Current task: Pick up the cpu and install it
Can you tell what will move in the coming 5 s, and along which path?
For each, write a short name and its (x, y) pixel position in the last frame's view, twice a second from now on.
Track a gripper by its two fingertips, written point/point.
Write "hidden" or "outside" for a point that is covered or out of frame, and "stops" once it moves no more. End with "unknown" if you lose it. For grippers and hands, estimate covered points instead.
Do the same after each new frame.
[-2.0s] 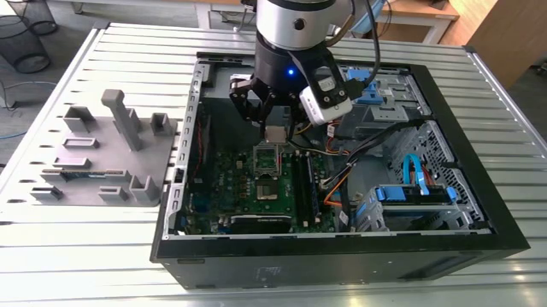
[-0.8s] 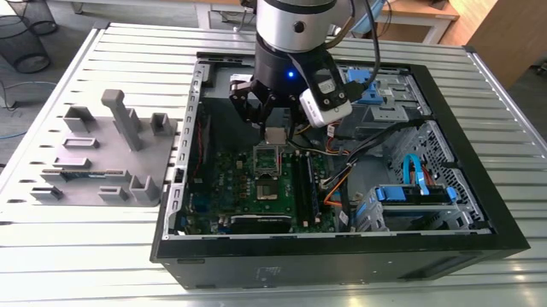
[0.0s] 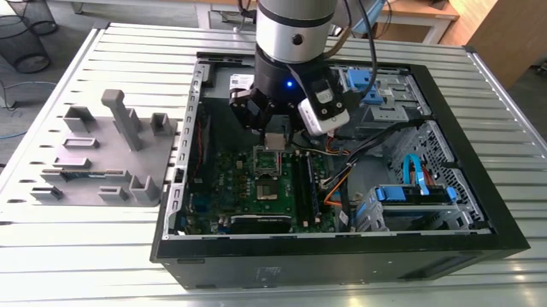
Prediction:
silver square CPU: (274, 142) (274, 143) (274, 145) (274, 147) (274, 149) (274, 150) (274, 151) (273, 152) stops
gripper: (289, 143)/(265, 143) (288, 146)/(265, 146) (288, 149)/(265, 149) (288, 151)/(265, 151) (288, 151)/(265, 151) (288, 152)/(265, 152) (288, 152)/(265, 153) (288, 153)/(265, 153) stops

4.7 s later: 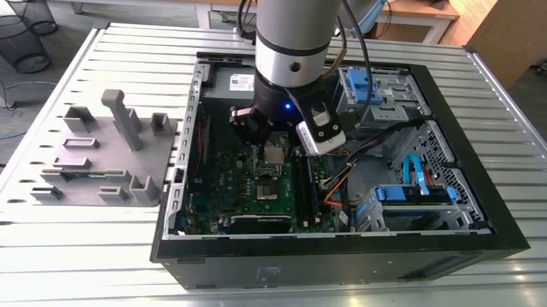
silver square CPU: (273, 155) (273, 155) (273, 157) (273, 158) (273, 160) (273, 161) (273, 163) (273, 164) (273, 166) stops
gripper: (288, 157)/(265, 157) (288, 157)/(265, 158) (288, 158)/(265, 158) (287, 160)/(265, 160) (287, 161)/(265, 161) (287, 162)/(265, 162) (287, 164)/(265, 164) (287, 166)/(265, 166) (286, 168)/(265, 168) (286, 170)/(265, 171) (286, 172)/(265, 172)

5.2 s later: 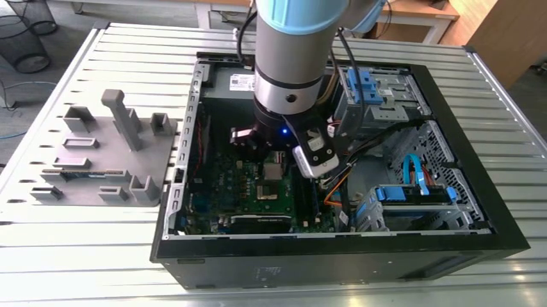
silver square CPU: (273, 171) (272, 173) (272, 175) (272, 176) (272, 178) (271, 179) (271, 181) (270, 182) stops
gripper: (286, 173)/(265, 173) (286, 175)/(265, 175) (286, 176)/(264, 176) (286, 177)/(264, 178) (286, 179)/(264, 179) (285, 181)/(264, 181) (285, 183)/(264, 183) (285, 184)/(264, 185) (284, 186)/(263, 186) stops

